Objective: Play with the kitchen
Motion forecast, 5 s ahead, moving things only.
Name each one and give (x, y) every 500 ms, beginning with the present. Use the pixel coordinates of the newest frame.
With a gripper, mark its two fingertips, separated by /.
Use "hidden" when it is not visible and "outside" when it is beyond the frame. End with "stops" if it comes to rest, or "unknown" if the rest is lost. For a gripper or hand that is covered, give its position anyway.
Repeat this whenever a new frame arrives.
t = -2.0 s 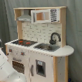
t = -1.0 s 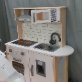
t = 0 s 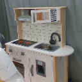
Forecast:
gripper: outside/(4, 48) outside/(4, 46) outside/(4, 45) outside/(4, 44) (1, 38)/(5, 43) (3, 35)/(7, 41) (5, 29)/(9, 36) (5, 26)/(10, 33) (7, 23)/(11, 31) (11, 19)/(15, 27) (15, 15)/(19, 23)

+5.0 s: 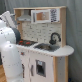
gripper: (15, 15)/(19, 23) (19, 14)/(23, 22) (21, 14)/(24, 22) (23, 18)/(23, 18) (27, 19)/(27, 19) (29, 18)/(29, 18) (32, 17)/(32, 17) (35, 16)/(35, 16) (35, 16)/(35, 16) (37, 17)/(37, 17) (38, 17)/(38, 17)

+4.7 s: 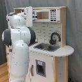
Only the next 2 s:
white toy microwave door: (46, 15) (46, 15) (47, 15) (47, 15) (48, 15)
gripper: (37, 17)/(37, 17) (38, 17)/(38, 17) (37, 15)/(37, 15) (37, 15)/(37, 15) (33, 13)/(33, 13)

